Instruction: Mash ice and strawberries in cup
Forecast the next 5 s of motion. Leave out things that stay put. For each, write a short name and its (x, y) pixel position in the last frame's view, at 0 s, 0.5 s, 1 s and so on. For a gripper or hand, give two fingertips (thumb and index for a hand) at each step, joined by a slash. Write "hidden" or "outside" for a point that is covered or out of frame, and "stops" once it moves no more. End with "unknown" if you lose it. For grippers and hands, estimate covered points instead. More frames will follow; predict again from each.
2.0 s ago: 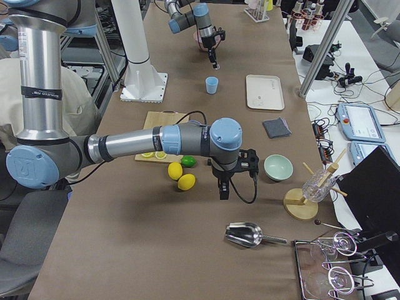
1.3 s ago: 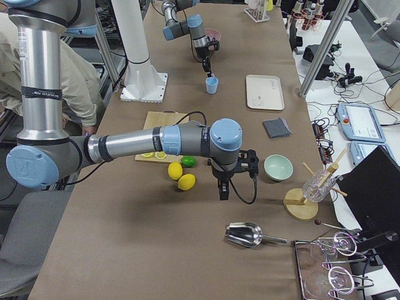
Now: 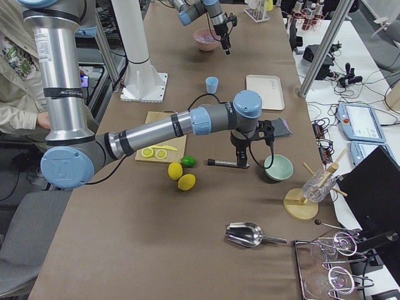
red strawberry: hidden hidden (232, 124) (232, 124) (232, 120) (233, 114) (235, 108) hidden hidden hidden hidden
human hand on the left: (54, 119)/(55, 125) (54, 126)/(55, 135) (55, 131)/(54, 141) (54, 130)/(55, 137) (56, 129)/(57, 135) (61, 128)/(59, 134) (66, 126)/(62, 132) (75, 116)/(69, 123) (87, 98)/(81, 105) (93, 87)/(87, 94) (79, 97)/(74, 105)
robot's left gripper: (230, 50)/(229, 56) (239, 33)/(240, 39) (239, 20)/(238, 25) outside/(237, 5) outside stops
robot's right gripper: (237, 143)/(240, 163) (240, 118)/(242, 135) (236, 107)/(239, 121) (236, 113)/(239, 125) (231, 116)/(234, 128) (233, 123)/(234, 128) (235, 116)/(236, 120) (231, 86)/(232, 90) (216, 73)/(217, 78) (211, 75)/(212, 80) (213, 76)/(215, 82)

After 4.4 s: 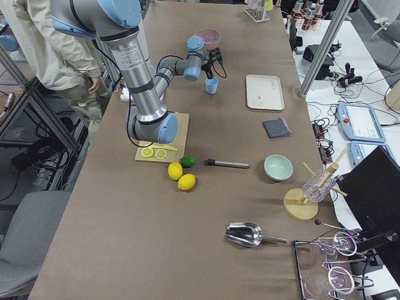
steel muddler with black tip: (227, 164) (227, 164) (227, 164) (227, 164) (227, 164) (227, 164) (227, 164) (227, 164) (228, 164) (228, 164) (232, 139)
human hand on the left: (96, 84)/(90, 92) (83, 94)/(77, 102) (69, 104)/(64, 112) (58, 112)/(53, 121) outside outside outside (53, 121)/(53, 126) (55, 102)/(54, 107) (56, 82)/(56, 87) outside
robot's right gripper: (211, 74)/(213, 79) (213, 77)/(215, 82) (215, 72)/(218, 84) (231, 89)/(232, 102) (237, 125)/(238, 140) (242, 146)/(243, 161) (243, 153)/(244, 167) (243, 156)/(244, 171) (242, 160)/(243, 173) (243, 163)/(244, 168) (251, 151)/(251, 155)

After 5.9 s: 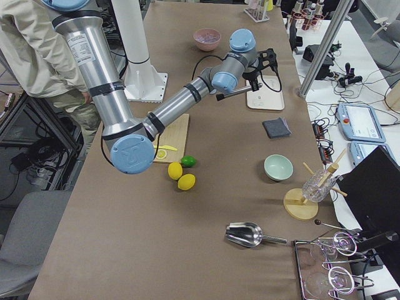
steel muddler with black tip: (239, 91) (232, 80) (225, 70) (219, 59) (217, 61) (216, 65) (218, 64) stops
robot's right gripper: (254, 85)/(256, 90) (242, 67)/(245, 72) (230, 54)/(233, 58) (224, 46)/(228, 50) (226, 47)/(230, 50) (218, 55)/(221, 57) (220, 51)/(224, 54) (224, 53)/(227, 56) (225, 54)/(228, 57) (224, 57)/(227, 59) (222, 60)/(226, 62)

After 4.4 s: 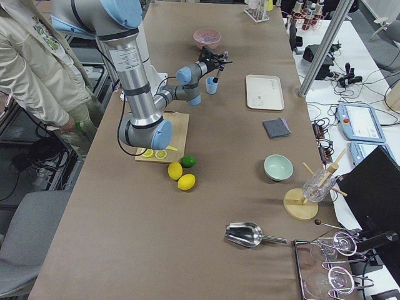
steel muddler with black tip: (221, 67) (220, 66) (220, 64) (219, 63) (219, 64) (218, 65) (219, 68) (220, 68) (222, 60) (226, 68) (233, 92)
robot's right gripper: (224, 56)/(227, 58) (223, 59)/(226, 62) (222, 60)/(225, 62) (222, 52)/(226, 54) (225, 49)/(229, 52) (222, 53)/(226, 55) (222, 57)/(225, 59) (222, 59)/(226, 62) (225, 52)/(228, 54) (232, 40)/(235, 43) (248, 60)/(250, 63)

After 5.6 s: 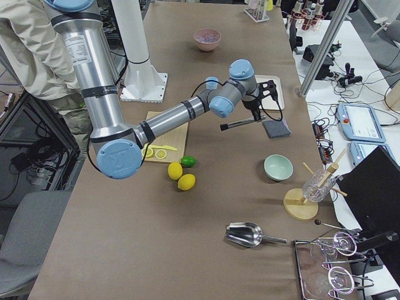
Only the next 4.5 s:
steel muddler with black tip: (242, 122) (235, 135) (228, 147) (224, 154) (224, 158) stops
robot's left gripper: outside outside outside/(238, 2) outside/(238, 2) outside/(238, 2) outside/(239, 3) outside/(239, 3) outside/(239, 3) outside/(237, 5) outside/(231, 2)
robot's right gripper: (258, 116)/(260, 120) (248, 137)/(248, 142) (240, 149)/(241, 153) (239, 155)/(240, 159) (240, 157)/(240, 161) (243, 154)/(244, 167) (242, 162)/(244, 178) (221, 187)/(222, 209) (212, 197)/(210, 221) (211, 199)/(209, 222)

